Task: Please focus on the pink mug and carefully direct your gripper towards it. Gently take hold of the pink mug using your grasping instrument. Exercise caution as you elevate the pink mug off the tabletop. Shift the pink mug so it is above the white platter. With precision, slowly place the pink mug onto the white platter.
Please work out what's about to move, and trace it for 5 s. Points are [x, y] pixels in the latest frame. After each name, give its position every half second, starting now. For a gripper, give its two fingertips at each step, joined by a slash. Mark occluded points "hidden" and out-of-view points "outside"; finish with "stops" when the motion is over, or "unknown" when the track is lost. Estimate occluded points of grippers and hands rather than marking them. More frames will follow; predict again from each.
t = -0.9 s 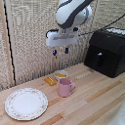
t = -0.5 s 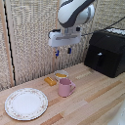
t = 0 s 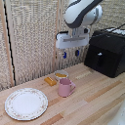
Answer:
pink mug: [65, 87] [65, 87] [65, 87] [65, 87] [65, 87] [65, 87] [65, 87] [65, 83] [64, 68] [53, 67] [40, 75]
gripper: [77, 55]/[66, 56] [78, 62]/[68, 64] [80, 70]/[70, 72] [79, 75]/[69, 78] [77, 81]/[67, 84] [76, 84]/[66, 87] [73, 84]/[69, 86] [71, 81]/[70, 81] [69, 66]/[69, 66] [60, 64]/[59, 64] [46, 71]/[46, 71]

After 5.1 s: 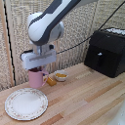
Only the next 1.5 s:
pink mug: [37, 77] [28, 90] [26, 94] [25, 97]
gripper: [44, 73]/[43, 73] [33, 86]/[33, 86] [30, 96]/[29, 96] [30, 90]/[26, 92]

